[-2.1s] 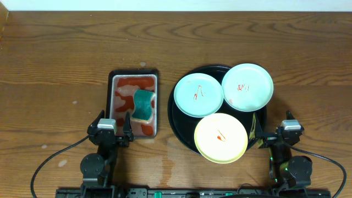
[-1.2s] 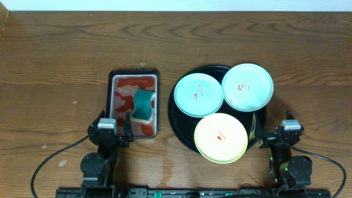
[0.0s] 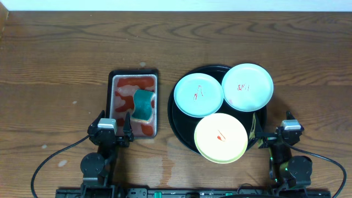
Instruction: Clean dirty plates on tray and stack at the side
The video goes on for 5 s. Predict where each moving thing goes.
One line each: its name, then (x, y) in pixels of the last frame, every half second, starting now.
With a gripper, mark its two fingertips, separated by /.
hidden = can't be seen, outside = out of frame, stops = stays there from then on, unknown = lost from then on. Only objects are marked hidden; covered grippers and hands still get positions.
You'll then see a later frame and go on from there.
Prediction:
robot's left gripper: (105, 111)/(128, 114) (106, 112)/(128, 113) (108, 119)/(129, 119) (106, 116)/(128, 115) (106, 106)/(128, 105) (121, 88)/(140, 89) (139, 104)/(151, 105) (141, 106)/(148, 106) (143, 106)/(144, 106) (133, 100)/(153, 102) (140, 107)/(147, 108)
robot's right gripper: (256, 113)/(286, 112) (257, 112)/(287, 111) (256, 117)/(286, 117) (252, 116)/(280, 117) (241, 115)/(267, 115) stops

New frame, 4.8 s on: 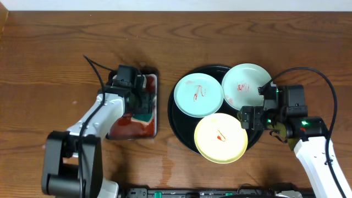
green and yellow sponge: (143, 107) (144, 107) (140, 103) (141, 94) (146, 100) (157, 106) (151, 97) (145, 90) (141, 88) (141, 85) (141, 80)
rectangular tray of red soapy liquid: (133, 104) (133, 104) (133, 104) (133, 104) (132, 104) (140, 105) stops
robot's left gripper: (137, 105)/(151, 106) (144, 108)/(145, 108) (139, 103)/(140, 103) (140, 93)/(141, 93) (145, 100)/(147, 100) (156, 104)/(157, 104) (158, 104)/(160, 104) (141, 91)/(143, 90) (140, 87)/(142, 87) (139, 84)/(141, 84) (140, 79)/(141, 79)
robot's right gripper: (239, 114)/(265, 114) (239, 114)/(265, 114) (239, 113)/(265, 113) (239, 113)/(265, 113) (239, 113)/(265, 113) (239, 113)/(265, 113) (239, 113)/(265, 113) (239, 113)/(265, 113) (236, 117)/(260, 117) (234, 120)/(258, 121) (233, 120)/(257, 121)

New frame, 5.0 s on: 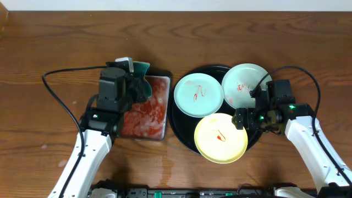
green and yellow sponge: (141, 80) (138, 85) (143, 95) (145, 99) (145, 100) (145, 100) (152, 107) (158, 106) (189, 110) (210, 120) (218, 126)
robot's left gripper: (140, 79)/(141, 79) (137, 86)/(138, 85) (143, 96)/(144, 95) (144, 98)/(145, 98) (144, 99)/(145, 99) (144, 99)/(145, 99) (152, 106)/(153, 105) (156, 104)/(157, 104) (187, 111)/(189, 112) (212, 130)/(213, 130) (217, 130)/(218, 130)
robot's right gripper: (233, 120)/(257, 121) (233, 120)/(257, 121) (235, 120)/(254, 121) (235, 126)/(247, 127) (238, 130)/(243, 130) (240, 131)/(240, 131) (240, 131)/(240, 131) stops

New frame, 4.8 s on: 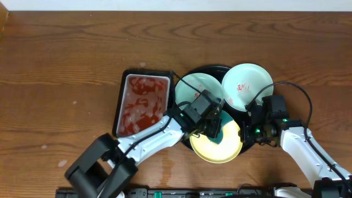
green and yellow sponge: (219, 127) (215, 125) (214, 126) (224, 134) (212, 128) (200, 117) (164, 105) (147, 100) stops
yellow plate: (216, 138) (216, 138) (216, 138) (216, 138) (215, 138) (215, 137) (214, 138) (219, 135) (228, 131) (235, 129) (235, 129)
robot's left gripper: (219, 127)/(220, 128) (209, 130)/(210, 130) (213, 123)/(214, 123) (223, 134)/(224, 135) (207, 129)/(209, 129) (206, 118)/(207, 118) (154, 98)/(155, 98) (143, 99)/(144, 98) stops
robot's right gripper: (240, 134)/(240, 134) (239, 134)/(239, 134) (239, 134)/(239, 134) (240, 134)/(240, 134) (239, 134)/(239, 134) (238, 133)/(241, 133) (238, 134)/(238, 134) (239, 132)/(239, 132) (254, 110)/(254, 110) (252, 121)/(258, 122) (254, 114)/(265, 114)

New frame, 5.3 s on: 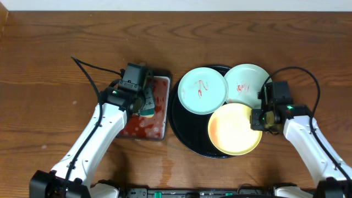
yellow plate: (235, 129) (230, 128) (238, 115) (250, 103) (243, 104) (240, 100) (240, 99) (251, 98) (277, 95) (300, 95) (302, 101)
robot's right gripper: (254, 122)/(262, 122) (255, 126)/(255, 126) (266, 106)/(266, 106) (277, 96)/(277, 96) (265, 91)/(265, 91) (251, 89)/(251, 89) (251, 87)/(251, 87) (250, 85)/(250, 85) (281, 91)/(281, 91) (326, 115)/(326, 115) (317, 120)/(317, 120)

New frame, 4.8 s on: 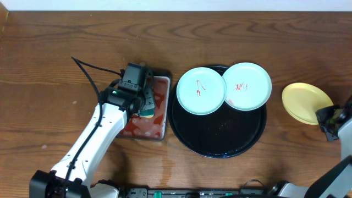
green and yellow sponge: (146, 102) (146, 102) (146, 102) (146, 102) (146, 102) (146, 102) (146, 102) (146, 102) (146, 102) (169, 100) (208, 119)
yellow plate: (308, 103) (294, 98) stops
pale mint plate: (246, 86) (246, 86) (248, 88) (250, 90) (251, 91) (249, 93) (243, 97) (237, 100) (229, 120) (219, 135) (219, 135)
robot's left gripper: (142, 100)/(144, 100) (142, 100)/(144, 100) (142, 100)/(144, 100) (142, 100)/(144, 100) (142, 100)/(144, 100) (142, 100)/(144, 100) (142, 100)/(144, 100) (142, 100)/(144, 100) (143, 101)/(145, 100) (168, 99)/(169, 98) (209, 120)/(210, 120)
robot's right gripper: (326, 123)/(326, 123) (305, 104)/(310, 111) (266, 87)/(275, 91) (262, 88)/(271, 90) (259, 85)/(270, 88) (268, 82)/(282, 86) (268, 91)/(269, 91) (264, 90)/(264, 90) (253, 118)/(253, 118) (245, 134)/(245, 134) (245, 135)/(245, 135)

